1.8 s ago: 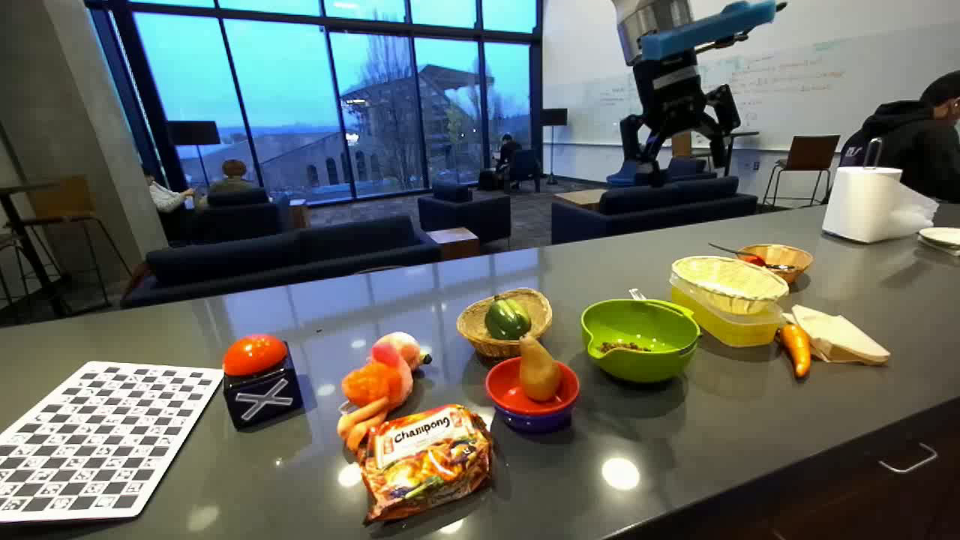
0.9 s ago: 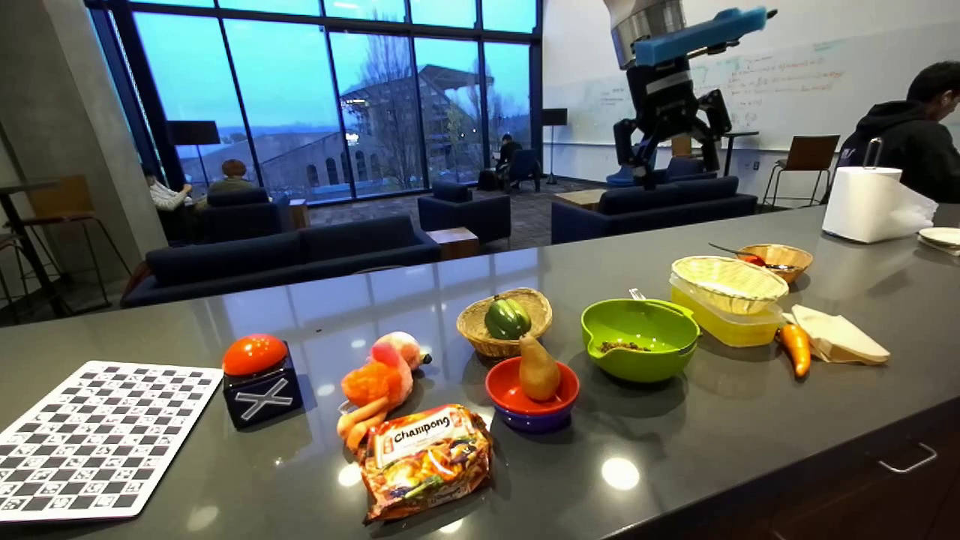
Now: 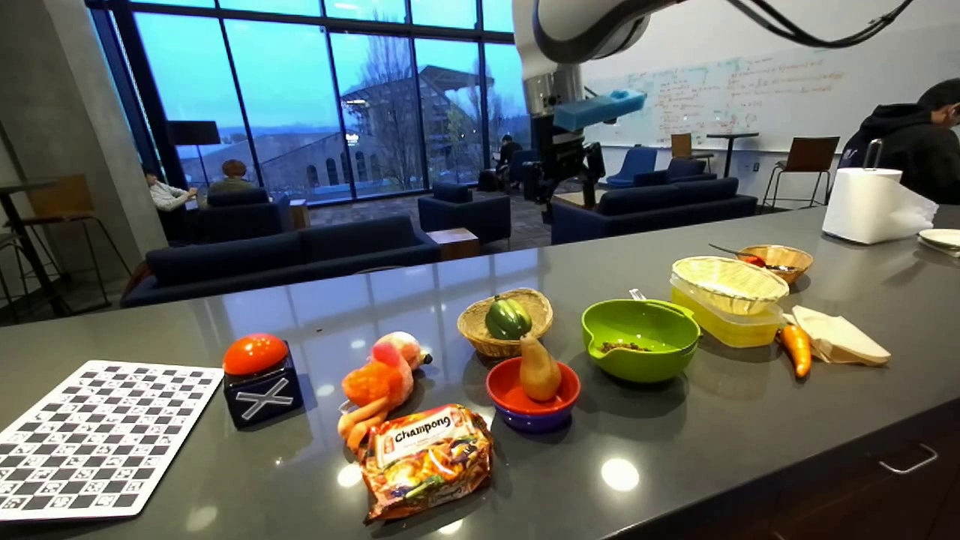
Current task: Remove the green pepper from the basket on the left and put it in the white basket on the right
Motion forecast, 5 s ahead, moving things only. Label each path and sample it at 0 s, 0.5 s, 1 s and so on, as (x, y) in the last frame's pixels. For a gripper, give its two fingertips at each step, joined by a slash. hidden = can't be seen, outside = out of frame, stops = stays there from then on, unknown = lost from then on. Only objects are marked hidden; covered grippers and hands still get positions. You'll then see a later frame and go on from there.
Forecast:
gripper: (590, 207)/(551, 223) (551, 215)/(518, 229) (548, 233)/(518, 244) (549, 232)/(520, 243) (528, 241)/(499, 251) (517, 267)/(488, 273) (517, 280)/(487, 285) (527, 291)/(495, 296) (528, 306)/(497, 309) (519, 312)/(490, 316) (512, 313)/(483, 317)

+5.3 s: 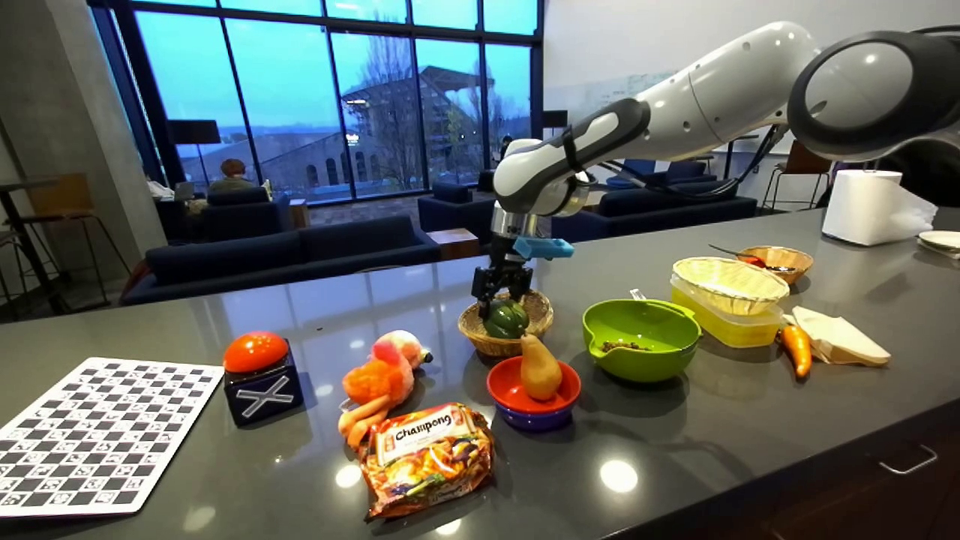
green pepper: (506, 321) (506, 321) (504, 321) (501, 322) (500, 322) (501, 321) (502, 319) (504, 299) (508, 275) (527, 257) (553, 248)
gripper: (509, 315)/(484, 318) (511, 313)/(482, 317) (510, 314)/(479, 318) (506, 317)/(472, 320) (511, 324)/(476, 328) (516, 329)/(483, 335) (515, 326)/(483, 332) (514, 306)/(478, 310) (527, 279)/(484, 282) (551, 263)/(504, 265) (576, 258)/(528, 254)

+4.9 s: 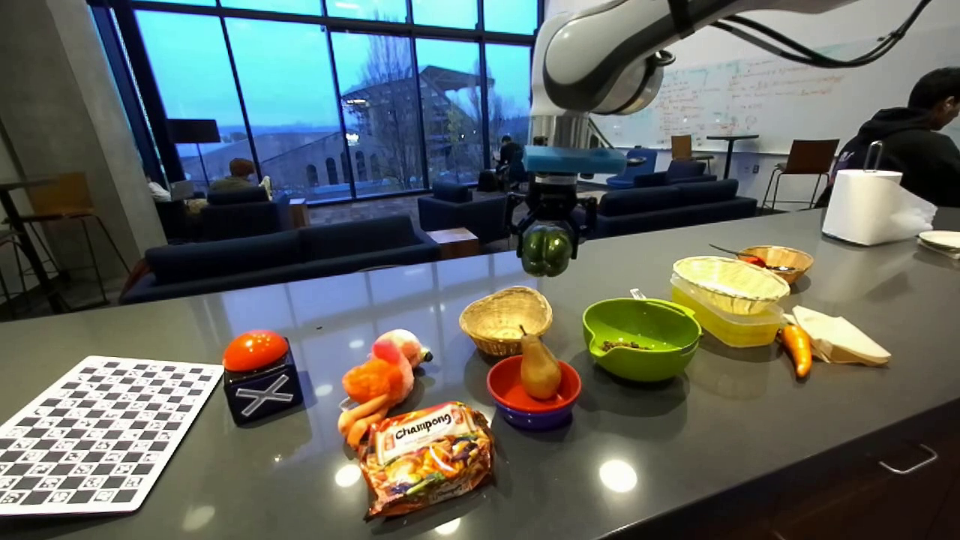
green pepper: (546, 249) (574, 244) (605, 241) (614, 240) (617, 239) (642, 236) (682, 231) (720, 230) (735, 235) (733, 258) (728, 270)
gripper: (570, 259)/(522, 257) (596, 259)/(550, 249) (628, 257)/(581, 244) (642, 252)/(592, 238) (641, 254)/(592, 241) (665, 256)/(615, 245) (708, 248)/(658, 238) (746, 247)/(700, 234) (763, 253)/(723, 237) (755, 274)/(720, 258) (749, 288)/(716, 271)

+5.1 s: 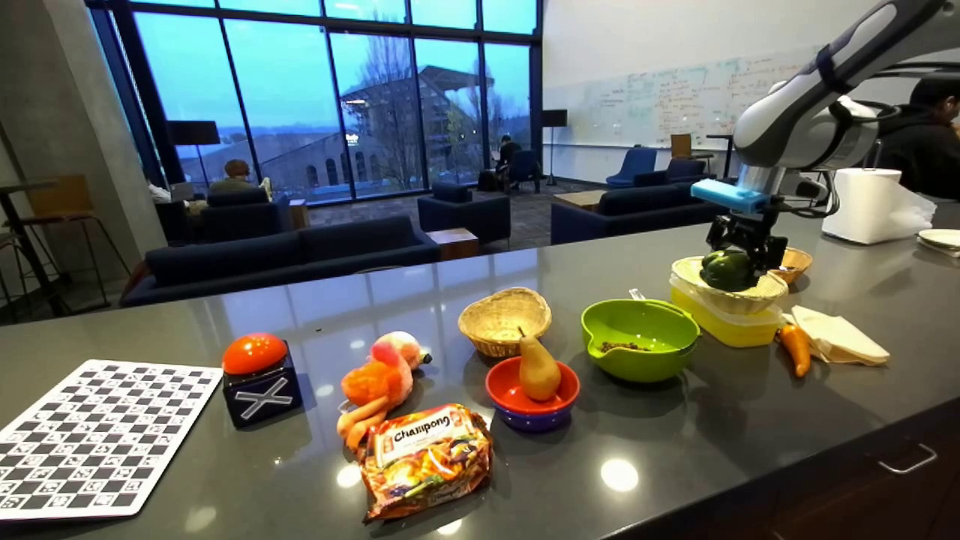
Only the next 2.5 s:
gripper: (749, 288)/(716, 271) (748, 296)/(716, 278) (747, 294)/(714, 276) (743, 283)/(710, 266) (737, 264)/(698, 248) (727, 257)/(681, 244)

